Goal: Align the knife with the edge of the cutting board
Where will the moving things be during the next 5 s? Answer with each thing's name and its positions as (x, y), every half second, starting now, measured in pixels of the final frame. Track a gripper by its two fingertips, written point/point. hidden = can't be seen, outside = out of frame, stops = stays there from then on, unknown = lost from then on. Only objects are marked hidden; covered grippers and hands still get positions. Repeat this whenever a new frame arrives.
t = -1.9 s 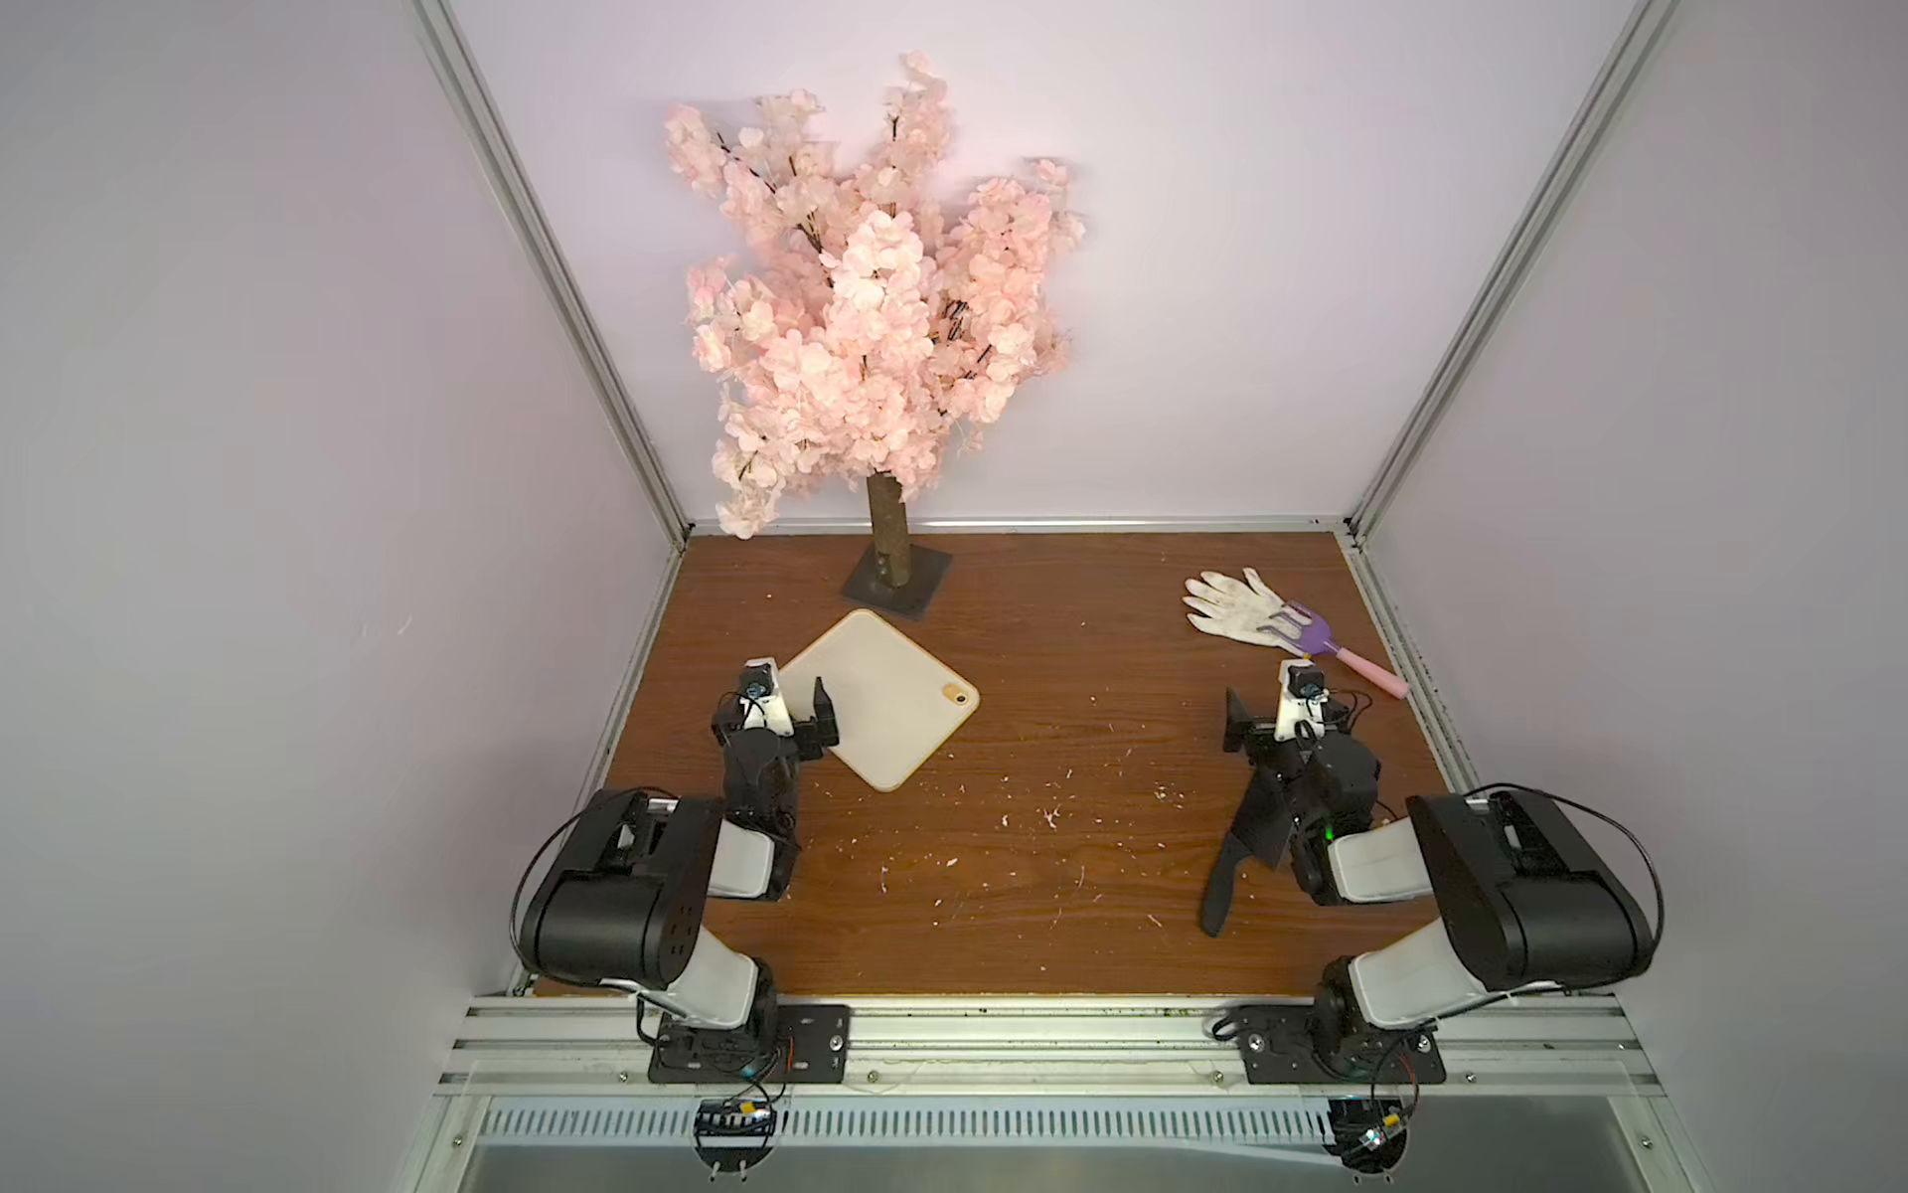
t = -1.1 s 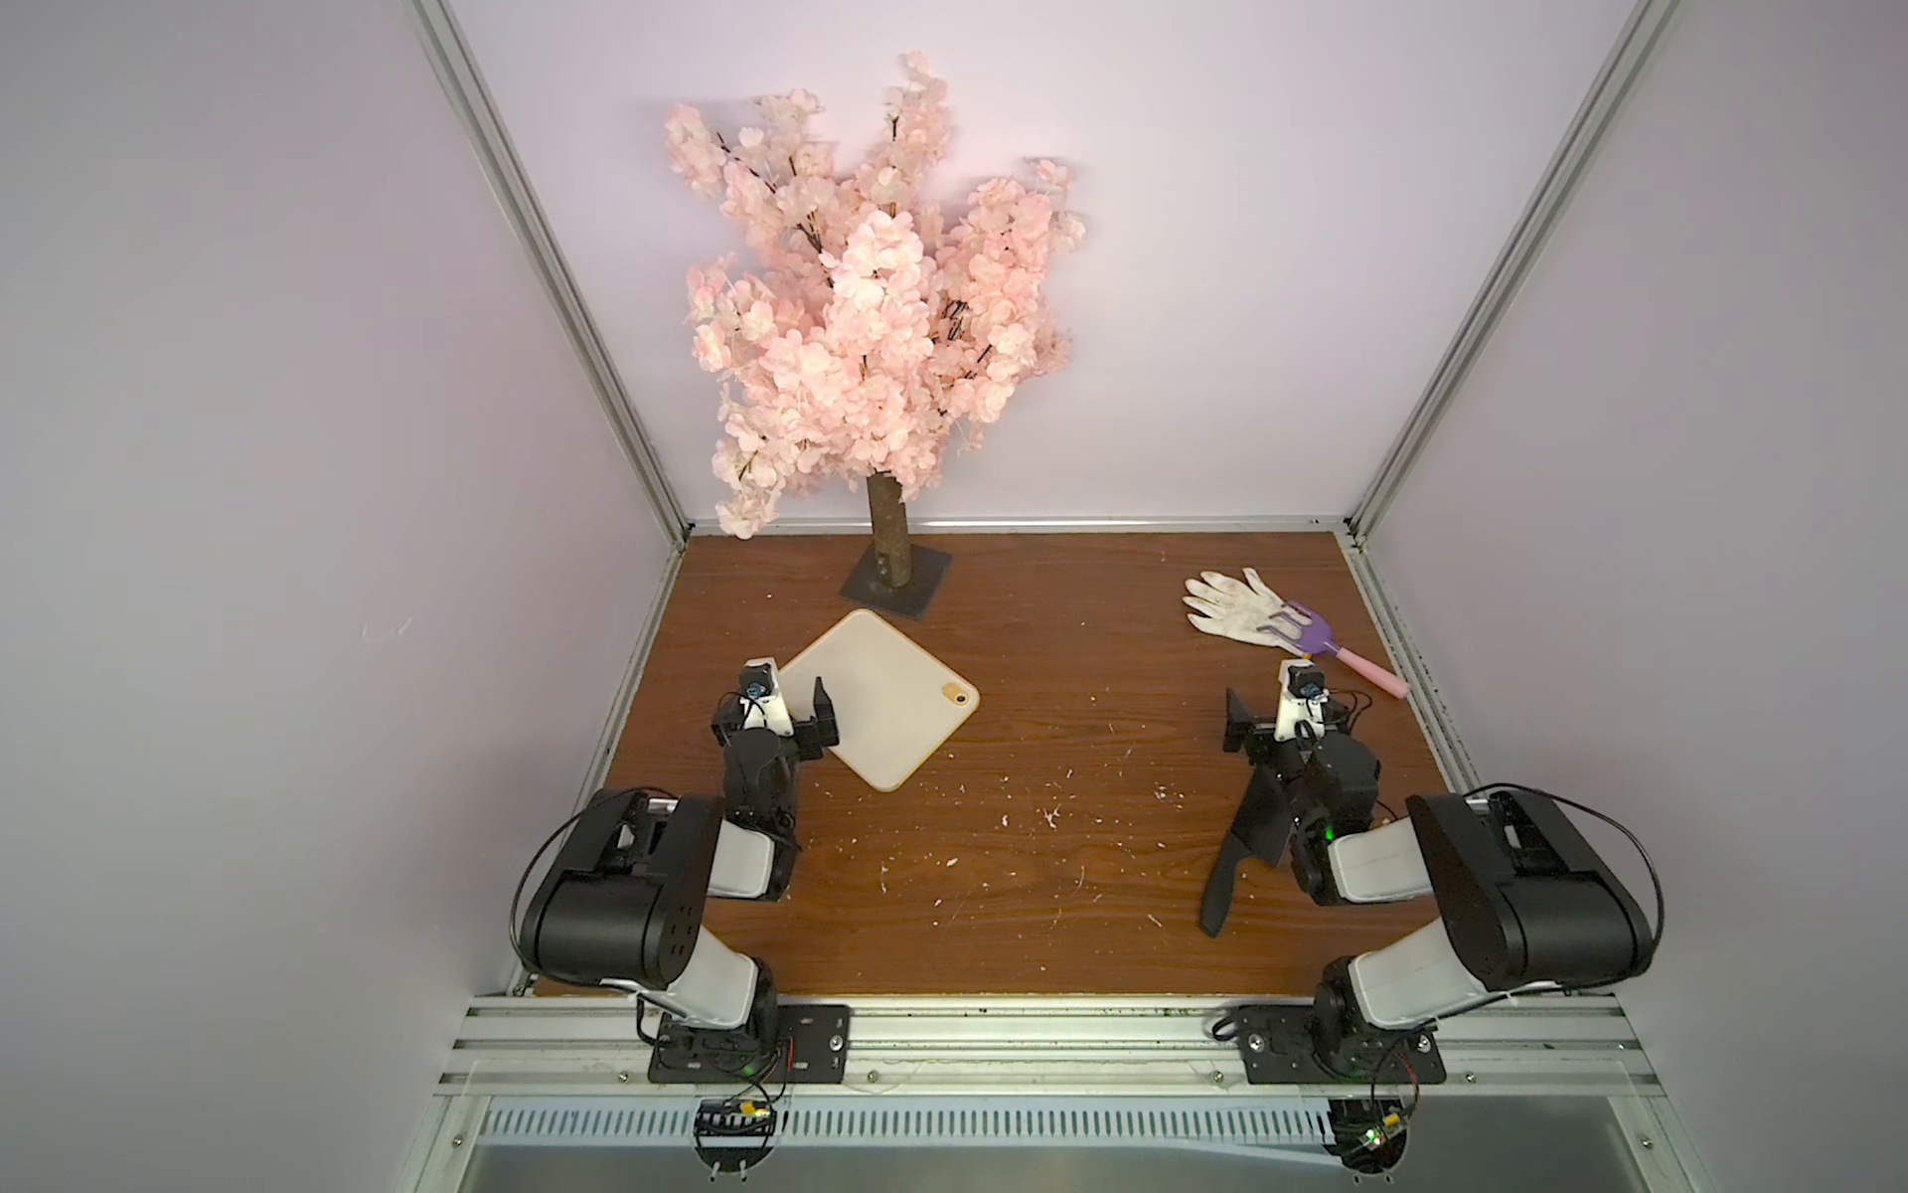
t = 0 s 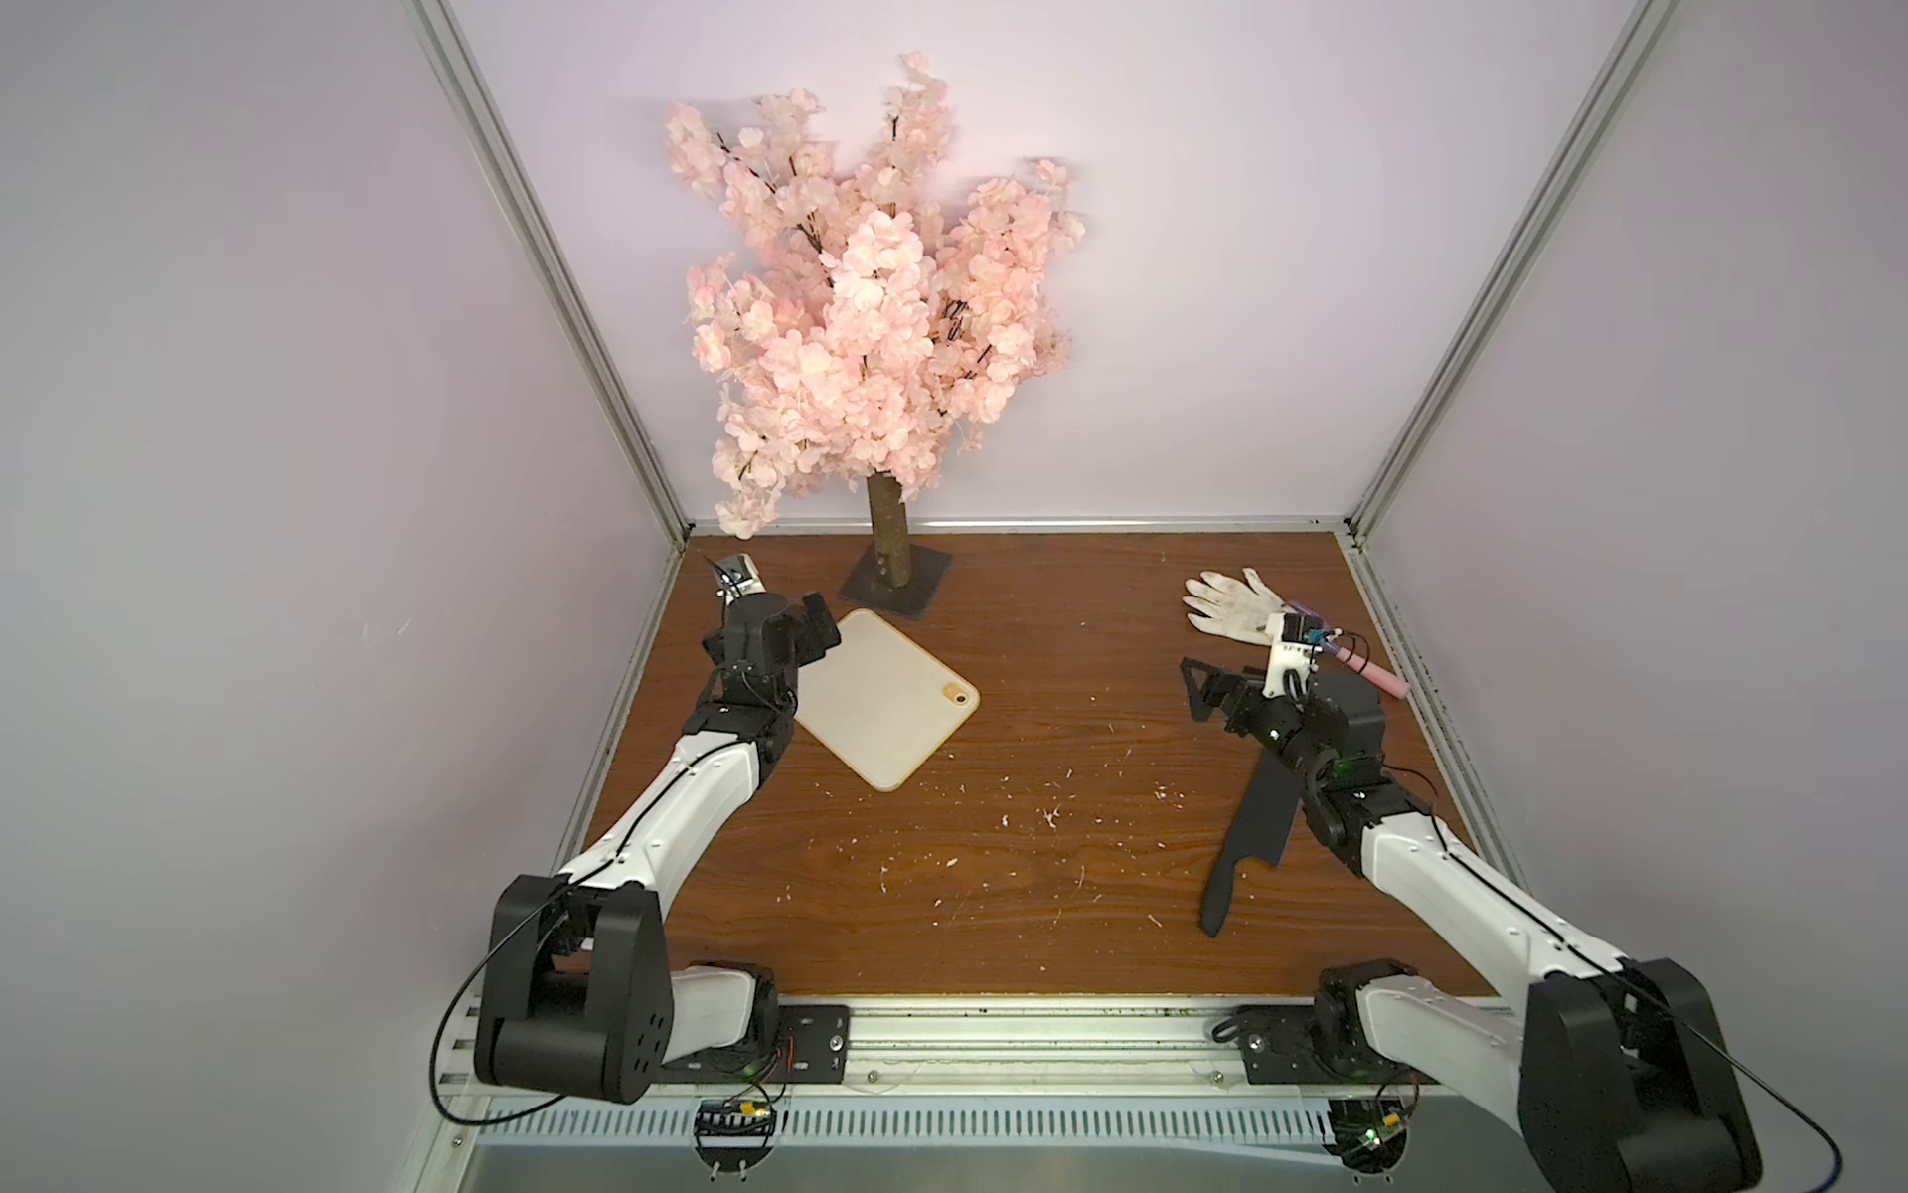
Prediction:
cream cutting board: (873, 698) (873, 698) (873, 698) (873, 698) (873, 698) (873, 698) (873, 698) (881, 704) (892, 710) (913, 712) (932, 715)
robot's left gripper: (738, 623)/(808, 595) (767, 646)/(829, 619) (778, 623)/(836, 598) (762, 628)/(818, 600) (771, 645)/(826, 616) (773, 652)/(828, 623) (776, 660)/(830, 629) (778, 678)/(831, 644) (794, 698)/(849, 666) (810, 715)/(865, 686) (831, 723)/(882, 699)
robot's right gripper: (1182, 660)/(1240, 667) (1069, 709)/(1128, 696) (1003, 742)/(1063, 721) (978, 753)/(1036, 728) (969, 764)/(1026, 735) (969, 766)/(1026, 737) (967, 764)/(1024, 738) (973, 770)/(1028, 752) (985, 764)/(1040, 754) (988, 762)/(1042, 756) (1001, 759)/(1051, 757)

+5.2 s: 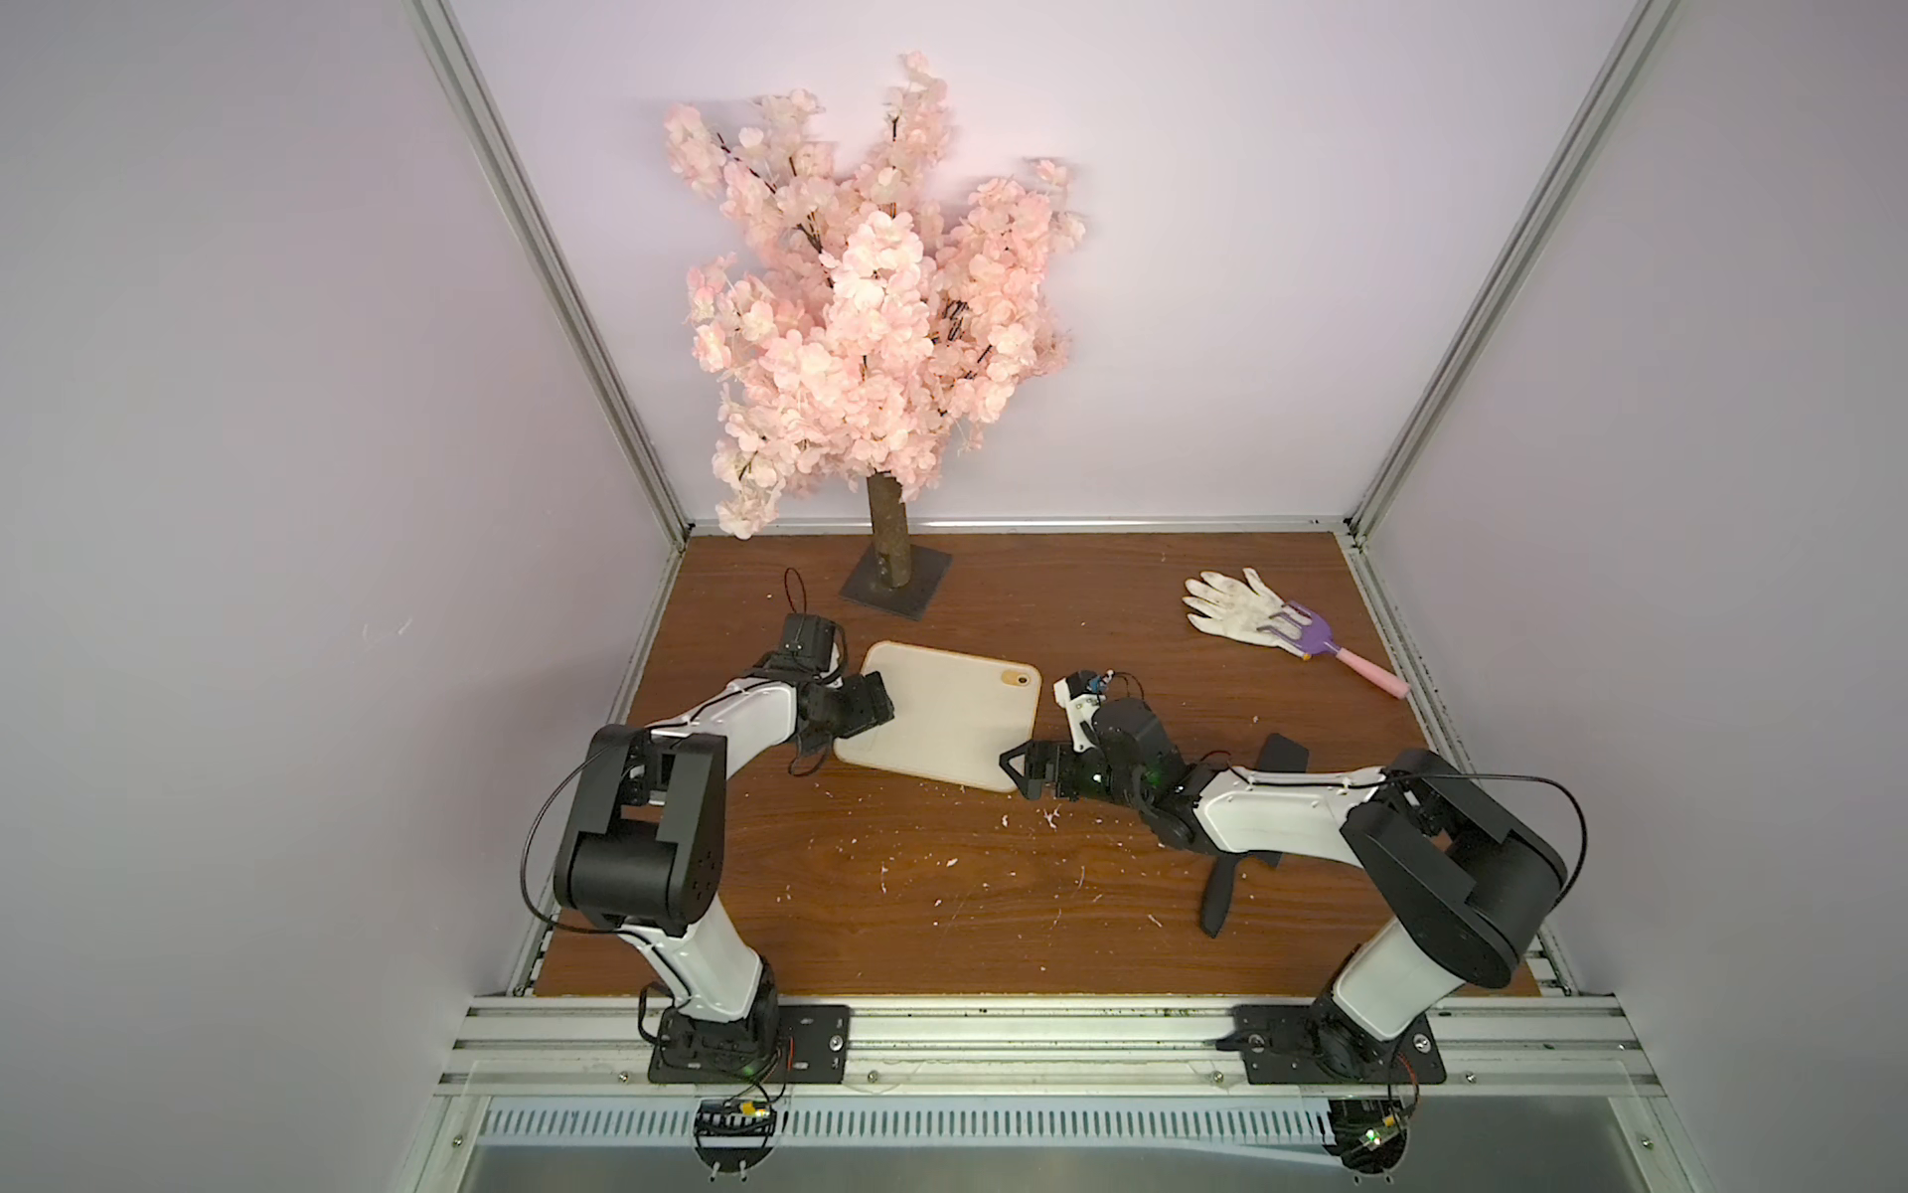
cream cutting board: (939, 716) (951, 719) (964, 714) (974, 713) (979, 714) (987, 721) (995, 731) stops
robot's left gripper: (840, 733)/(893, 708) (853, 749)/(913, 722) (870, 752)/(930, 729) (882, 755)/(929, 738) (886, 759)/(924, 747) (893, 764)/(933, 753) (900, 780)/(940, 771) (906, 789)/(948, 784) (905, 790)/(953, 786) (894, 792)/(965, 787) (895, 772)/(964, 762)
robot's right gripper: (1001, 759)/(1050, 757) (1009, 765)/(1062, 764) (1018, 758)/(1070, 759) (1023, 752)/(1068, 752) (1033, 751)/(1073, 752) (1040, 764)/(1080, 764) (1048, 779)/(1090, 778) (1037, 773)/(1082, 768) (1042, 784)/(1091, 776) (1039, 749)/(1103, 737) (1048, 729)/(1106, 723)

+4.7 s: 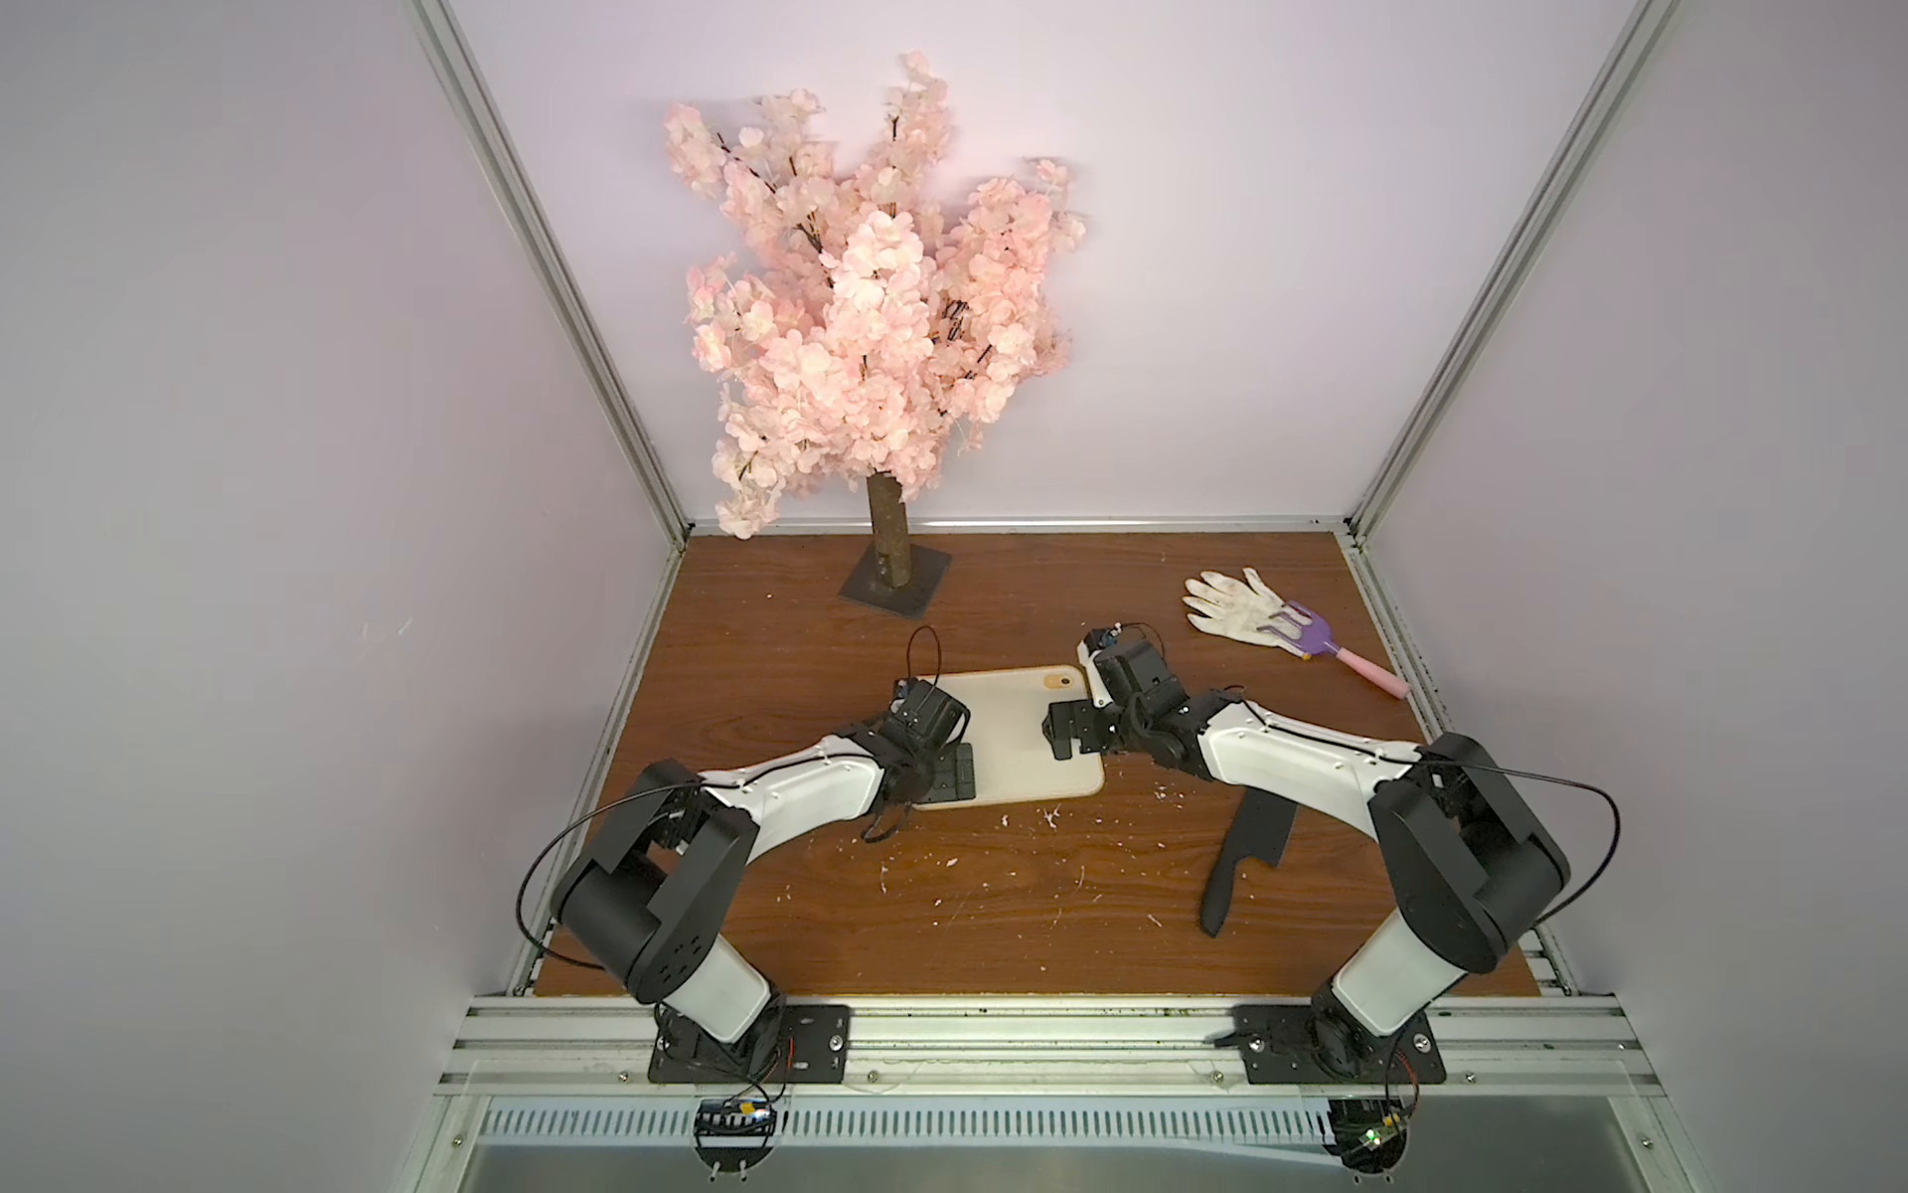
cream cutting board: (1002, 737) (1002, 737) (1002, 737) (1008, 740) (1014, 753) (1021, 765) (1029, 769) stops
robot's left gripper: (892, 783)/(962, 776) (898, 767)/(965, 754) (908, 758)/(973, 745) (913, 760)/(978, 748) (915, 775)/(980, 762) (923, 782)/(989, 770) (931, 785)/(997, 774) stops
robot's right gripper: (1046, 727)/(1107, 718) (1042, 723)/(1098, 718) (1037, 724)/(1090, 719) (1042, 735)/(1096, 731) (1045, 751)/(1100, 746) (1054, 765)/(1111, 761) (1060, 766)/(1120, 764) stops

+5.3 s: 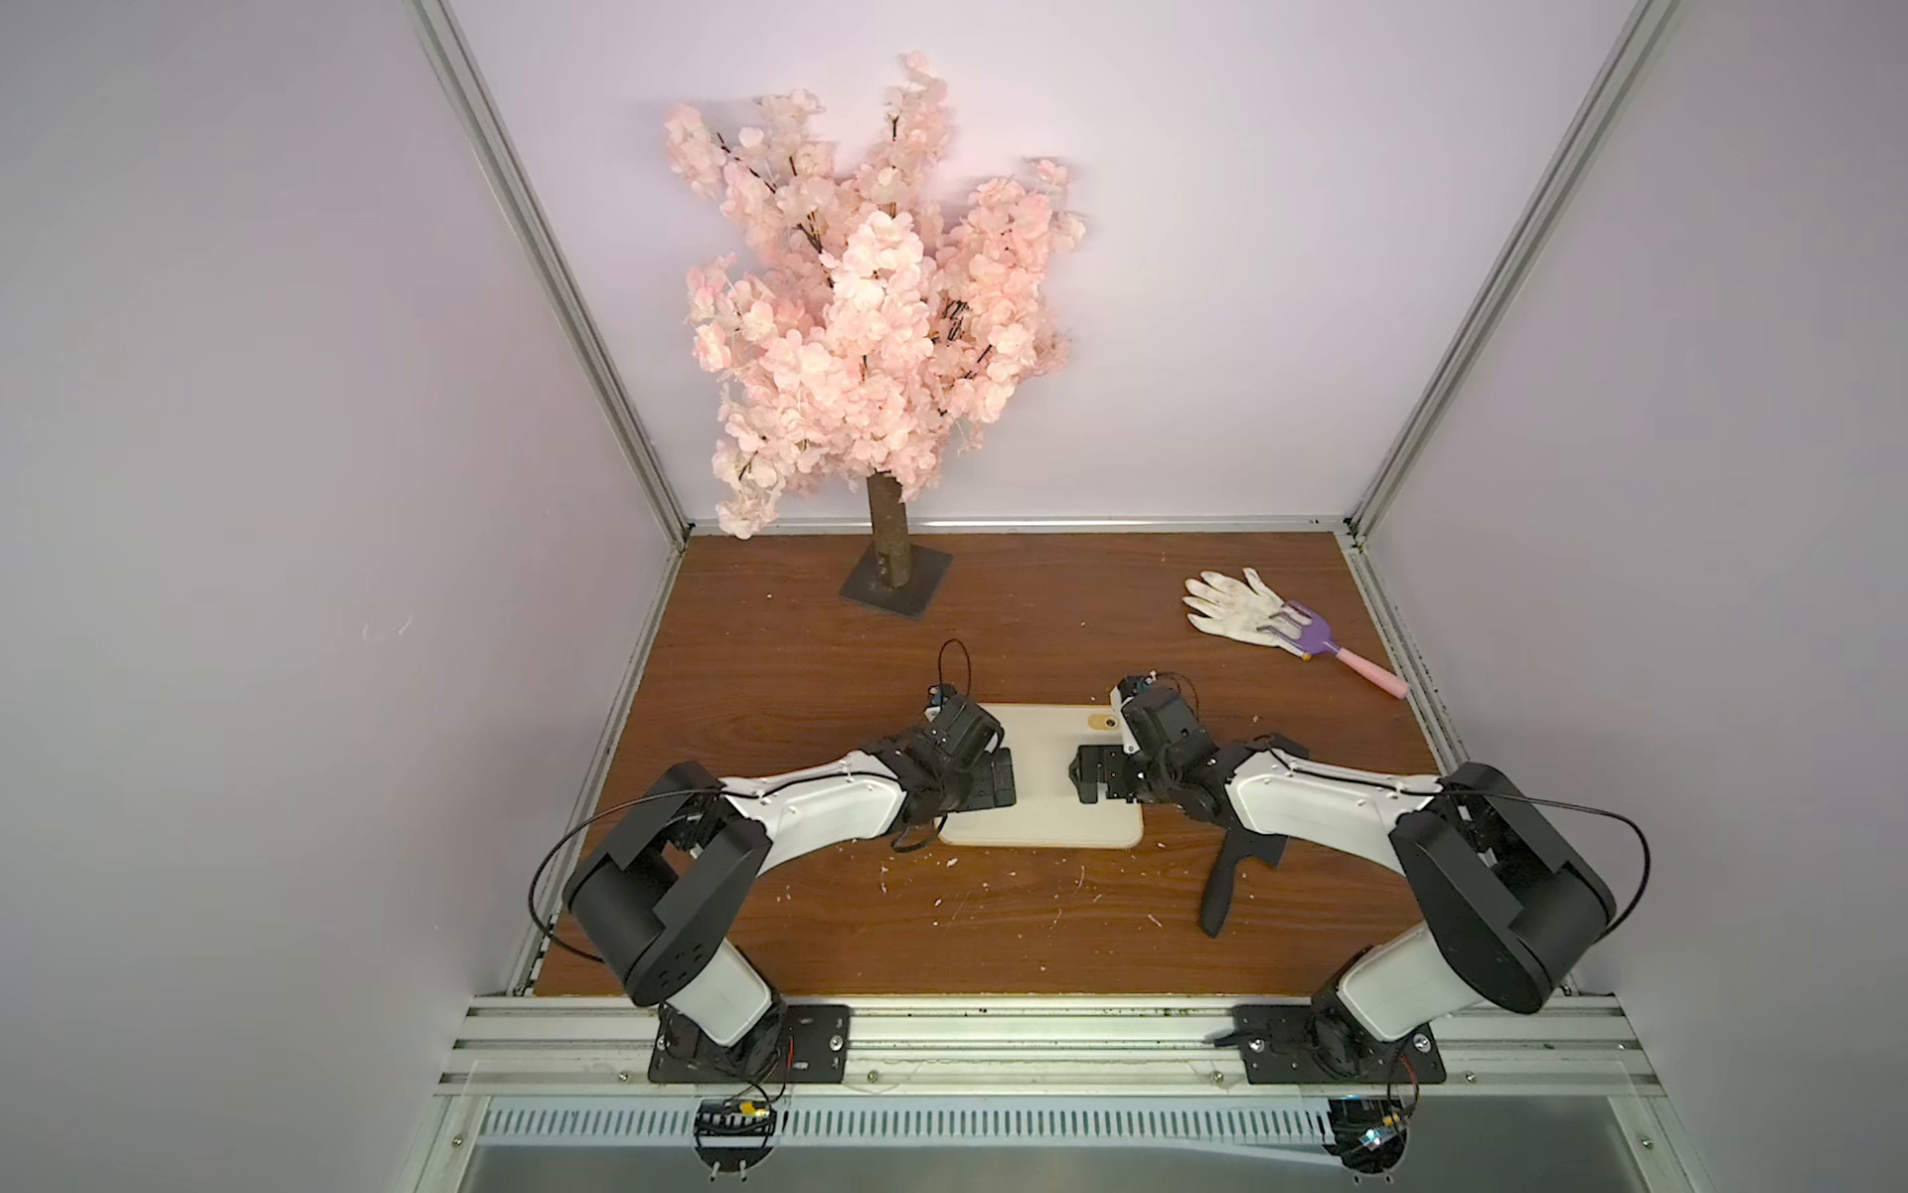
robot's left gripper: (940, 789)/(1010, 781) (938, 789)/(1007, 779) (935, 753)/(1006, 745) (927, 665)/(1002, 660) (920, 644)/(996, 648) (871, 623)/(947, 619) (864, 620)/(939, 613) stops
robot's right gripper: (1069, 772)/(1132, 769) (1065, 753)/(1127, 751) (1075, 742)/(1139, 739) (1100, 741)/(1168, 739) (1121, 749)/(1191, 753) (1164, 770)/(1237, 787) (1199, 805)/(1272, 836) (1209, 845)/(1278, 880) (1199, 856)/(1250, 880) (1199, 859)/(1244, 879) (1198, 845)/(1238, 861)

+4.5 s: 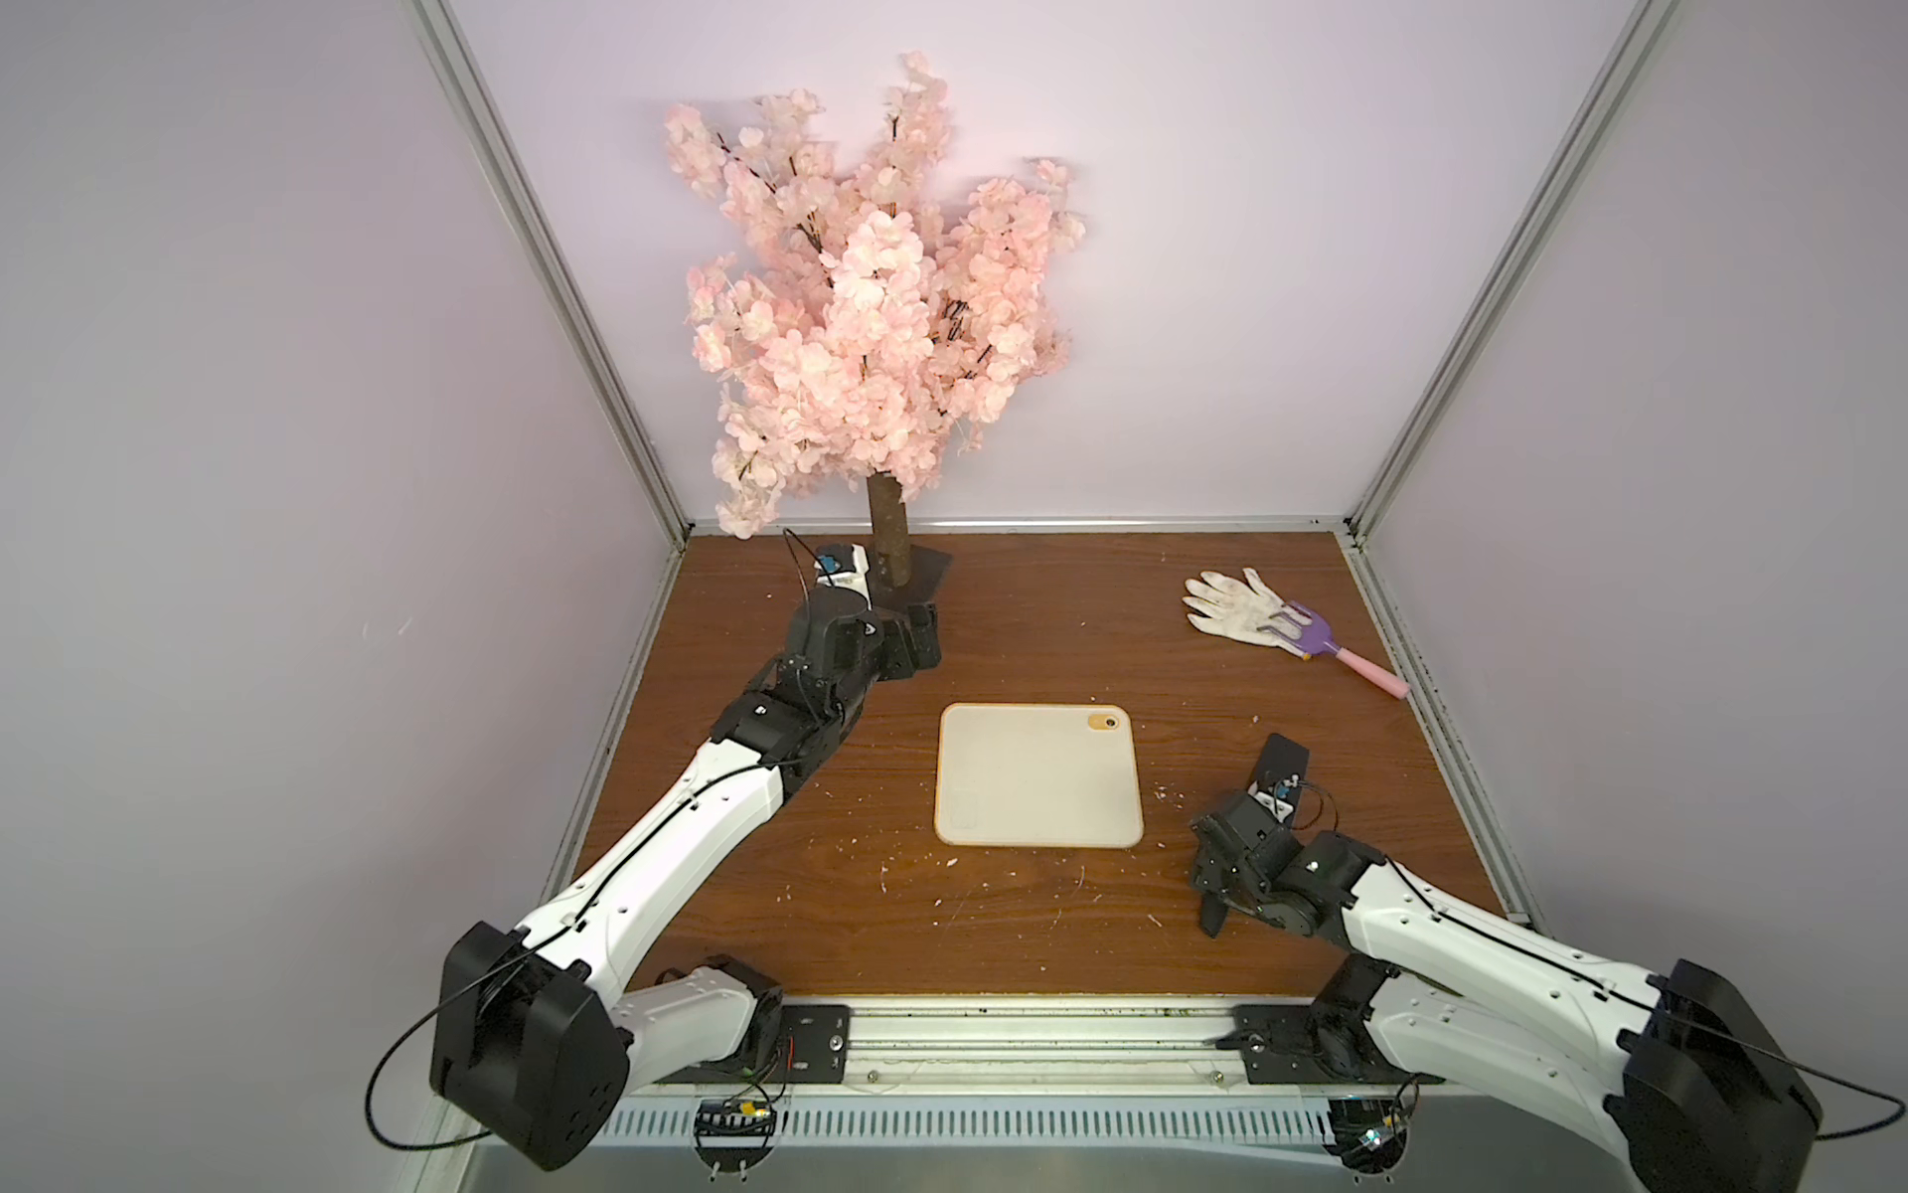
black cleaver knife: (1255, 826) (1255, 826) (1255, 826) (1254, 821) (1248, 813) (1240, 808) (1244, 809) (1243, 792) (1222, 768) (1185, 762) (1149, 770)
robot's right gripper: (1199, 859)/(1244, 879) (1198, 845)/(1238, 861) (1204, 841)/(1242, 858) (1201, 841)/(1238, 856) (1199, 837)/(1230, 850) (1203, 835)/(1220, 841) (1214, 843)/(1232, 849) (1213, 821)/(1232, 826) (1199, 798)/(1217, 802) (1158, 793)/(1176, 795) (1125, 806)/(1143, 808)

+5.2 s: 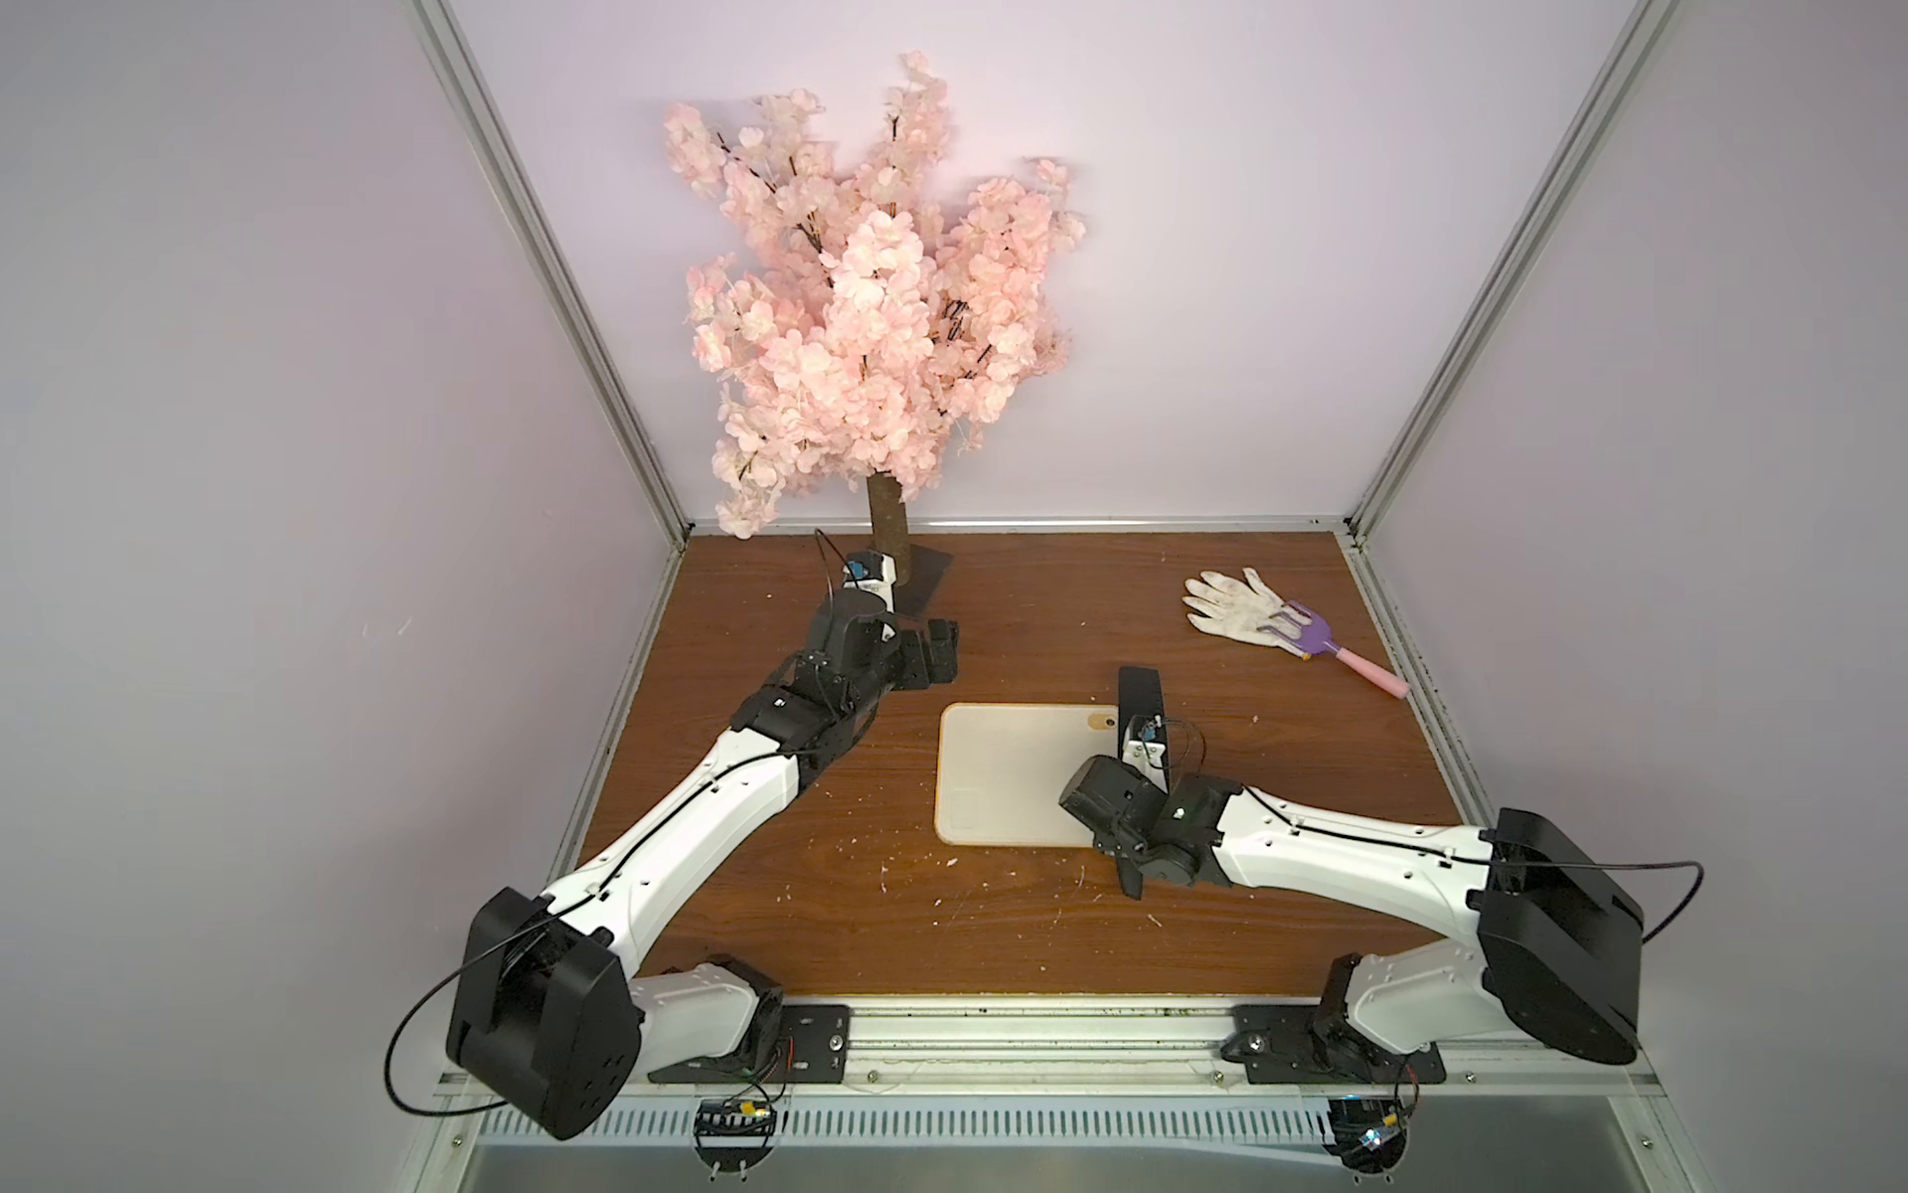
black cleaver knife: (1139, 775) (1122, 787) (1115, 799) stops
robot's right gripper: (1115, 810)/(1133, 812) (1099, 823)/(1116, 825) (1093, 835)/(1110, 837) stops

